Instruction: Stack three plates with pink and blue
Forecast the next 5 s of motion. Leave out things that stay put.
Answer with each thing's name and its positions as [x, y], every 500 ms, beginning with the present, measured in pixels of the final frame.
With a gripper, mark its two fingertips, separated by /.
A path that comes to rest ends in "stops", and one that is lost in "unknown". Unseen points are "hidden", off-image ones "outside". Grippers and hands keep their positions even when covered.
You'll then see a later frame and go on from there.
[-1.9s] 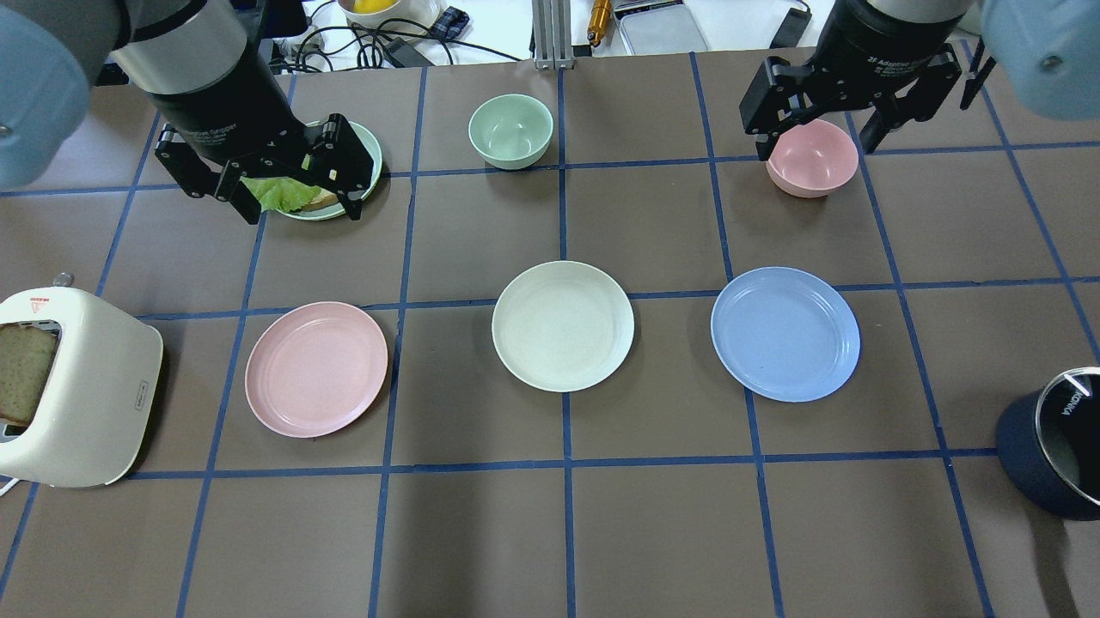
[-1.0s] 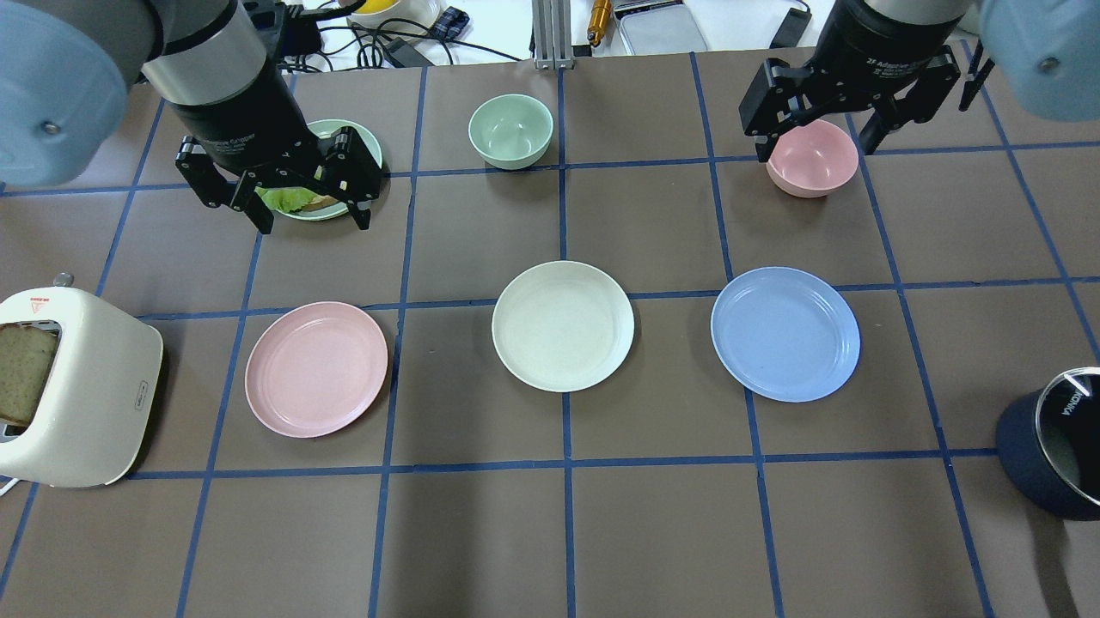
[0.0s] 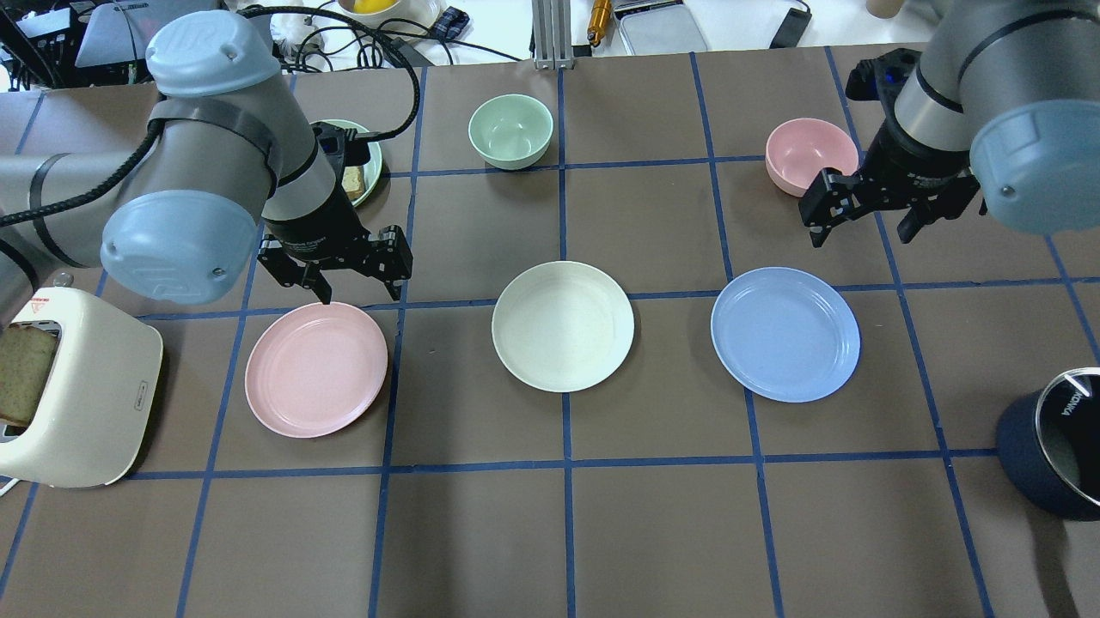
pink plate: [316, 369] [316, 369] [316, 369] [316, 369] [316, 369] [314, 367] [311, 365] [313, 353] [323, 334] [361, 312] [399, 290]
blue plate: [786, 333] [786, 333] [786, 333] [786, 333] [786, 333] [791, 317] [799, 292] [805, 277] [808, 269] [812, 265] [816, 260]
robot's left gripper: [333, 299]/[396, 295] [352, 322]/[407, 317] [362, 342]/[409, 338] [357, 348]/[401, 346] [365, 351]/[402, 349] [374, 356]/[395, 355] [383, 358]/[388, 358] [376, 355]/[380, 355] [387, 330]/[390, 330] [409, 296]/[412, 296] [461, 276]/[464, 276]
robot's right gripper: [816, 240]/[897, 238] [848, 282]/[922, 283] [838, 312]/[904, 316] [823, 337]/[885, 340] [828, 337]/[873, 340] [849, 328]/[852, 328] [869, 290]/[872, 290] [880, 269]/[883, 269] [883, 264]/[886, 264] [891, 254]/[893, 254] [892, 253]/[895, 253]

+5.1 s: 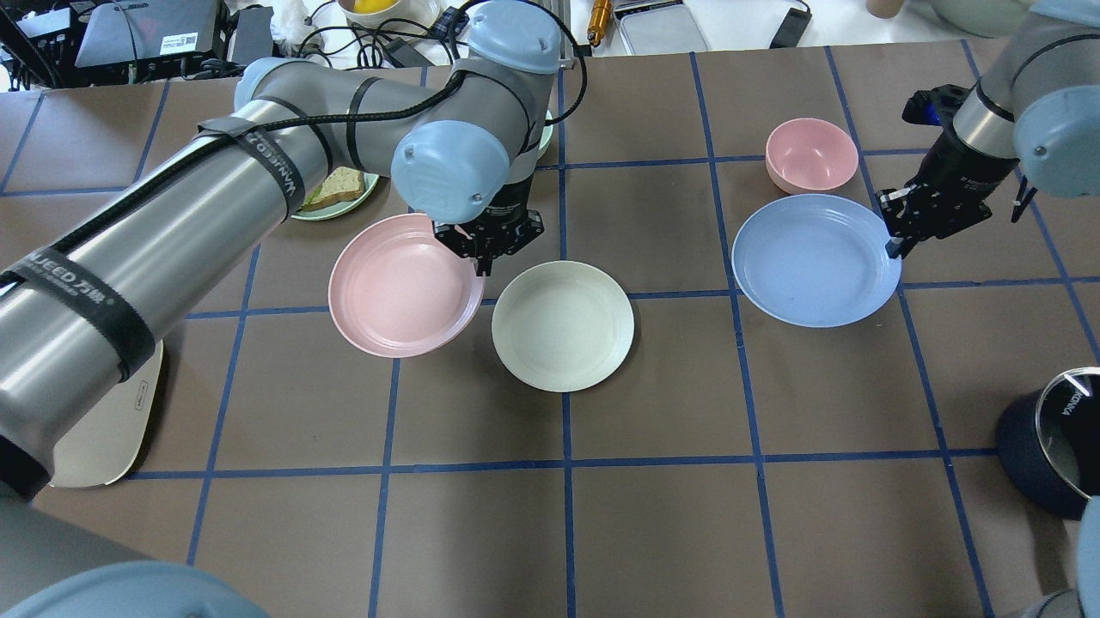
pink plate: [407, 285] [506, 282] [541, 278] [548, 298] [556, 306] [560, 312] [560, 319] stops
blue plate: [816, 259] [816, 259] [816, 259] [818, 265] [817, 267] [816, 268] [816, 268] [816, 268] [791, 274] [749, 278] [662, 279]
robot's left gripper: [479, 272]/[482, 272] [578, 264]/[581, 263] [611, 264]/[614, 264] [615, 284]/[617, 284] [621, 289]/[624, 289] [622, 293]/[624, 292] [619, 292]/[623, 292] [601, 284]/[646, 280] [586, 232]/[647, 226] [529, 155]/[599, 151] [466, 105]/[542, 106]
robot's right gripper: [892, 253]/[894, 253] [892, 254]/[894, 254] [892, 255]/[894, 255] [893, 258]/[896, 258] [892, 260]/[895, 260] [892, 260]/[895, 261] [892, 261]/[895, 261] [892, 260]/[895, 261] [873, 262]/[876, 263] [813, 277]/[816, 278] [725, 282]/[728, 282]

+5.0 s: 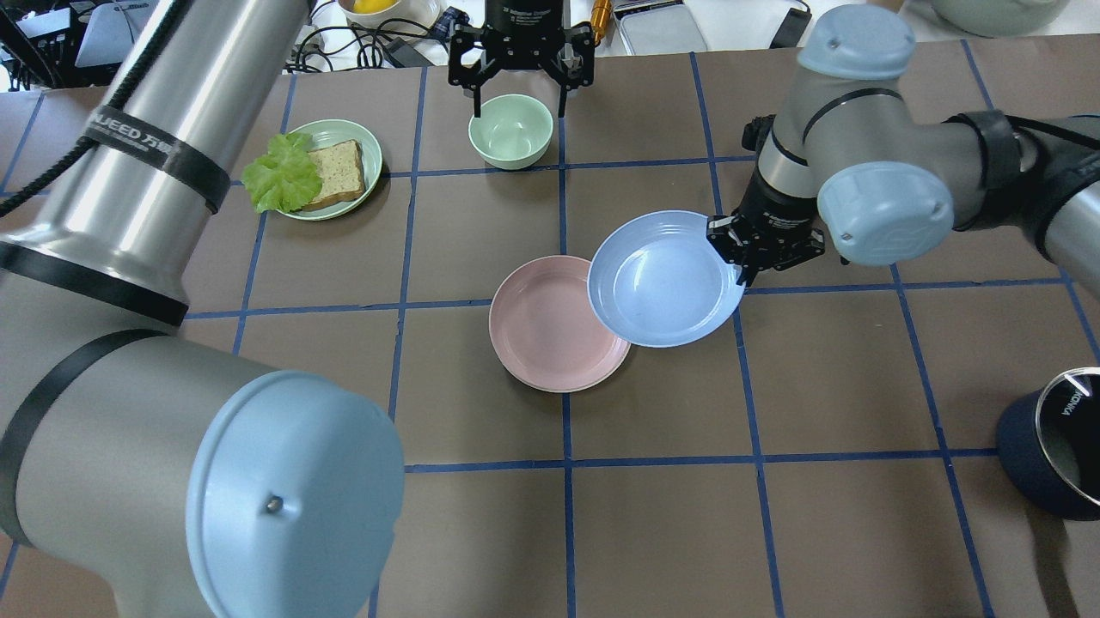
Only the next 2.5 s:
blue plate: [667, 278] [612, 287] [580, 289] [575, 292] [575, 300] [574, 307]
robot's left gripper: [472, 109]/[548, 109] [397, 81]/[476, 84] [370, 104]/[451, 109] [352, 164]/[436, 169] [339, 228]/[423, 232] [296, 250]/[382, 249]
robot's right gripper: [732, 281]/[735, 281] [678, 297]/[681, 297] [647, 298]/[650, 298] [637, 302]/[645, 304] [626, 273]/[677, 284] [700, 209]/[772, 212]

